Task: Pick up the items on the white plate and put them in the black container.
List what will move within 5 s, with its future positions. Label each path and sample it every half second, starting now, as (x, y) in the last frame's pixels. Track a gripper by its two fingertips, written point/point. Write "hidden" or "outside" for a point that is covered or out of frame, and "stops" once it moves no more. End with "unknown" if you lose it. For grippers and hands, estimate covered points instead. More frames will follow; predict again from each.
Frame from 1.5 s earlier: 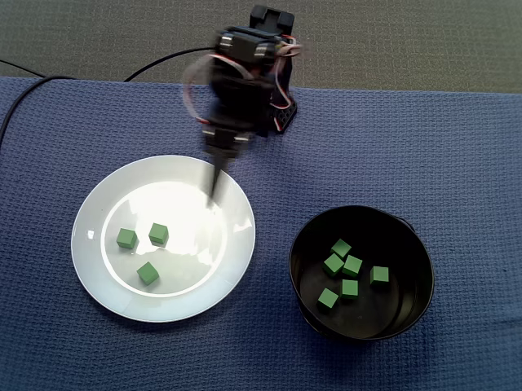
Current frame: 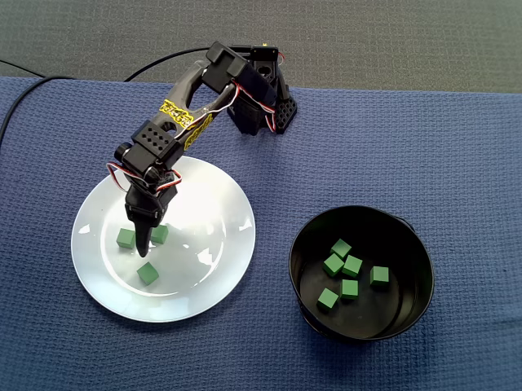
green cube: (158, 234) (158, 234) (158, 234) (142, 210) (121, 181) (184, 200) (269, 231) (353, 261) stops
green cube: (352, 266) (352, 266) (352, 266) (352, 266) (352, 266) (353, 270) (354, 274) (356, 278) stops
gripper: (166, 211)/(147, 243) (172, 214)/(160, 242) (169, 217)/(163, 233) (165, 219)/(164, 222) (122, 193)/(121, 195) (282, 195)/(284, 196) (345, 248)/(347, 250) (332, 234)/(349, 247) (172, 125)/(167, 132) (95, 155)/(66, 175) (116, 198)/(93, 227)

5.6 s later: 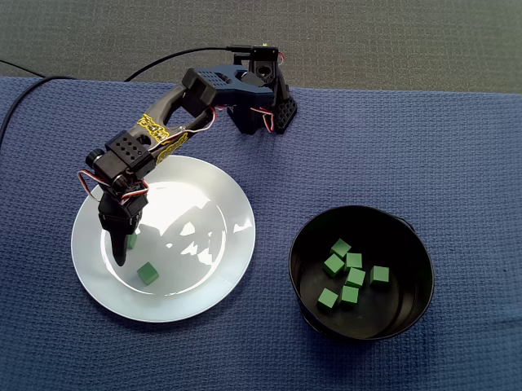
green cube: (126, 239) (126, 239) (127, 234) (122, 222) (111, 183) (160, 155) (230, 195) (299, 234) (357, 266) (368, 271) (370, 272)
gripper: (139, 219)/(123, 252) (139, 222)/(128, 244) (136, 222)/(131, 234) (132, 222)/(131, 224) (100, 173)/(98, 175) (175, 152)/(176, 153) (322, 232)/(326, 232) (338, 266)/(341, 267) (338, 262)/(355, 264) (243, 200)/(254, 203) (155, 191)/(140, 201)

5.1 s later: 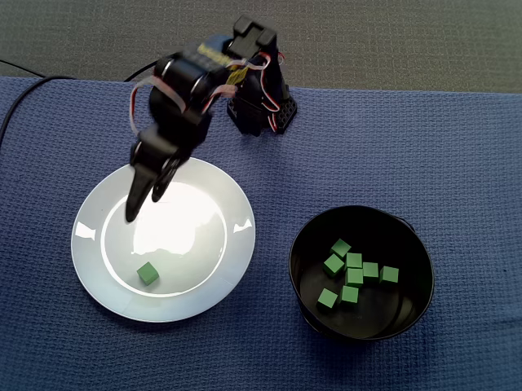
green cube: (148, 273) (148, 273) (148, 273) (146, 272) (136, 259) (126, 246) (181, 226) (281, 203) (320, 223) (318, 250) (314, 263)
gripper: (157, 202)/(138, 213) (159, 236)/(138, 250) (156, 254)/(136, 268) (159, 263)/(141, 277) (161, 263)/(155, 268) (154, 258)/(152, 260) (137, 177)/(135, 178) (297, 157)/(300, 156) (314, 230)/(317, 230) (326, 242)/(339, 242) (300, 208)/(311, 207)

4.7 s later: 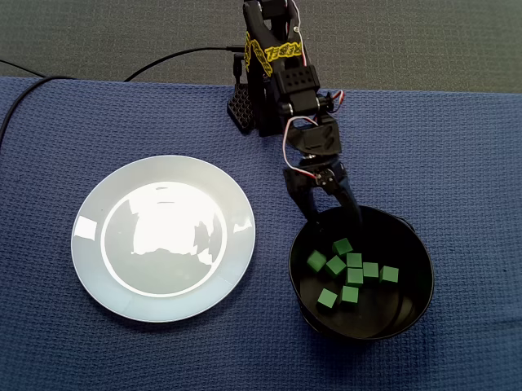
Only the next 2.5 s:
gripper: (324, 239)/(344, 240) (290, 171)/(292, 171) (263, 145)/(263, 145) (264, 162)/(264, 162) (258, 163)/(260, 163) (258, 162)/(260, 163)

